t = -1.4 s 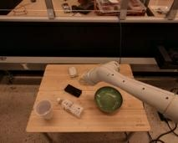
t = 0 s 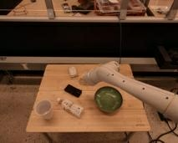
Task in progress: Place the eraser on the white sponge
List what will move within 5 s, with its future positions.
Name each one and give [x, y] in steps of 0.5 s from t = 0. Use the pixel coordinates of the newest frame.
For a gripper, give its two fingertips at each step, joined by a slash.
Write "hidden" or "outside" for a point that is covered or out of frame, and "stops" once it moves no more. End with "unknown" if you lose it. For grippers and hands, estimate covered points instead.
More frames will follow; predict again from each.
robot's right gripper: [80, 82]/[79, 80] [80, 82]/[79, 80] [80, 82]/[78, 80] [80, 82]/[79, 80] [79, 88]/[78, 83] [80, 97]/[80, 81] [78, 101]/[80, 84] [77, 99]/[80, 83] [78, 97]/[81, 81] [75, 95]/[78, 84] [75, 90]/[76, 88]

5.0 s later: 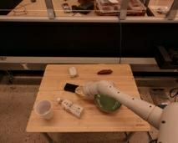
robot's right gripper: [75, 90]/[76, 88] [75, 90]/[76, 86] [74, 90]/[75, 85] [73, 88]/[74, 83] [79, 87]/[79, 86] [77, 90]/[79, 82] [77, 92]/[80, 80] [76, 94]/[80, 80] [77, 94]/[81, 80] [77, 94]/[80, 80] [77, 91]/[78, 84]

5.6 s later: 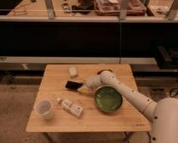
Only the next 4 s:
black eraser: [74, 86] [75, 79] [76, 73] [75, 69] [75, 66] [73, 65] [72, 66] [71, 67] [72, 68]
robot's right gripper: [79, 85]/[79, 84] [81, 77]/[81, 77] [82, 71]/[82, 70] [81, 66]/[81, 66] [80, 65]/[80, 64] [78, 65]/[79, 64] [75, 70]/[79, 61] [74, 72]/[78, 61] [75, 73]/[79, 62]

